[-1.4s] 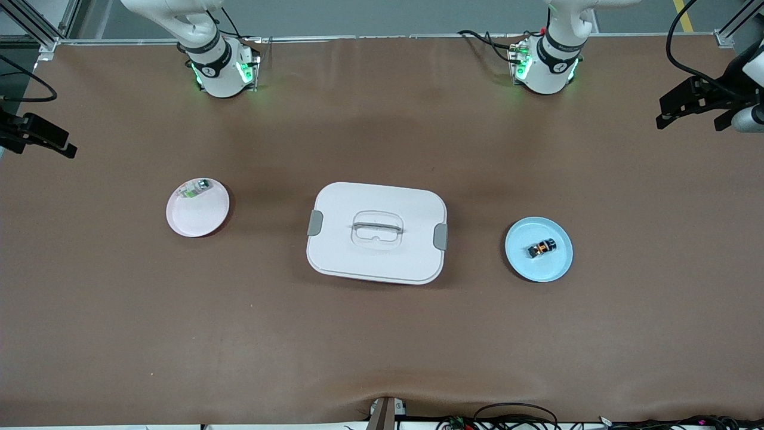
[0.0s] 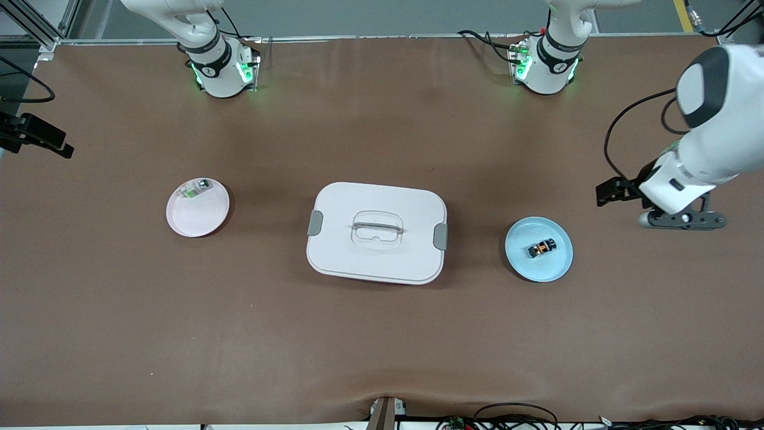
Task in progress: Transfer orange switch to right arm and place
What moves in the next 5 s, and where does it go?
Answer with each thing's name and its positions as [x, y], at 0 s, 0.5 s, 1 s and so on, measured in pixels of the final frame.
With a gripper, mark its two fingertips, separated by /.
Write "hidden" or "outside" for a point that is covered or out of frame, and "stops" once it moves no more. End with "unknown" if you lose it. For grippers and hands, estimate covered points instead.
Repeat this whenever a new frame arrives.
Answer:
orange and black switch: [542, 248] [542, 248] [542, 248] [542, 248] [540, 248] [539, 248] [533, 247] [520, 232] [485, 205] [447, 180] [415, 163]
robot's left gripper: [600, 202]/[642, 204] [561, 222]/[596, 220] [539, 238]/[570, 231] [533, 244]/[563, 237] [529, 252]/[558, 245] [530, 254]/[553, 247] [524, 255]/[545, 248] [516, 239]/[540, 233] [480, 211]/[507, 204] [440, 182]/[464, 170] [410, 166]/[430, 146]
robot's right gripper: [22, 149]/[70, 154] [22, 149]/[71, 153] [25, 149]/[73, 153] [25, 149]/[74, 153] [30, 150]/[79, 154] [46, 149]/[94, 151] [115, 144]/[158, 143] [218, 139]/[257, 139] [250, 137]/[278, 136] [291, 136]/[318, 135] [322, 129]/[345, 129]

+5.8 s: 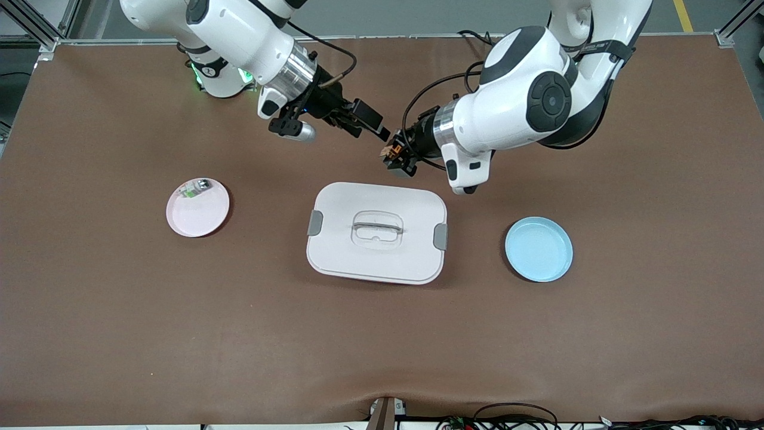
orange and black switch: [392, 153] [388, 152] [383, 152] [380, 152] [377, 153] [358, 156] [330, 159] [303, 162] [258, 175] [213, 188] [172, 201]
robot's left gripper: [388, 162]/[403, 136] [383, 164]/[398, 138] [378, 160]/[393, 135] [376, 160]/[392, 134] [374, 162]/[388, 136] [382, 175]/[402, 141] [438, 208]/[464, 180] [542, 242]/[576, 223] [592, 237]/[632, 222] [663, 203]/[710, 192] [670, 160]/[723, 149]
robot's right gripper: [360, 134]/[387, 138] [364, 137]/[391, 140] [370, 143]/[397, 147] [378, 146]/[399, 149] [382, 150]/[394, 152] [382, 150]/[394, 152] [372, 151]/[386, 152] [299, 160]/[316, 158] [231, 171]/[248, 163] [180, 188]/[193, 175] [164, 208]/[175, 194]

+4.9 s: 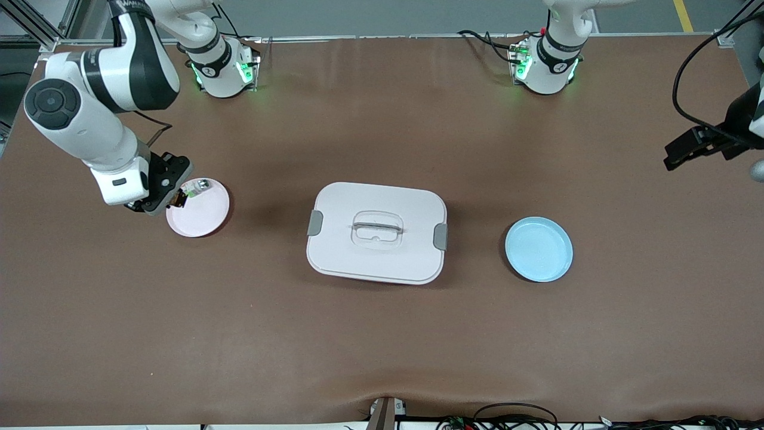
orange and black switch: [175, 198] [165, 206] [169, 204] [180, 201] [187, 204] [193, 209] [197, 212] stops
robot's left gripper: [669, 165]/[722, 155] [658, 149]/[709, 140] [652, 147]/[704, 141] [652, 146]/[705, 142] [652, 146]/[705, 143] [653, 141]/[706, 138] stops
robot's right gripper: [167, 205]/[177, 191] [157, 214]/[166, 200] [164, 213]/[173, 200] [176, 210]/[184, 198] [183, 210]/[190, 198] [190, 217]/[197, 205] [194, 219]/[200, 208] [195, 219]/[201, 208] [190, 224]/[203, 202] [183, 227]/[204, 205] [173, 221]/[204, 210]

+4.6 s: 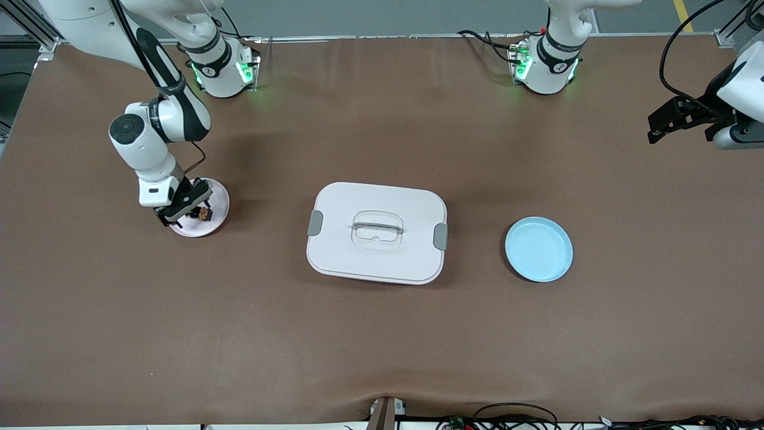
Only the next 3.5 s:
robot's left gripper: [652, 139]/[705, 137] [652, 139]/[704, 137] [652, 139]/[704, 137] [652, 139]/[704, 137] [652, 139]/[705, 137] [654, 135]/[707, 133] [653, 126]/[706, 124] [654, 124]/[708, 122]
robot's right gripper: [179, 226]/[205, 207] [171, 220]/[202, 211] [151, 210]/[185, 208] [123, 205]/[160, 207] [95, 203]/[135, 206] [56, 188]/[102, 191] [40, 179]/[87, 182] [40, 179]/[88, 182]

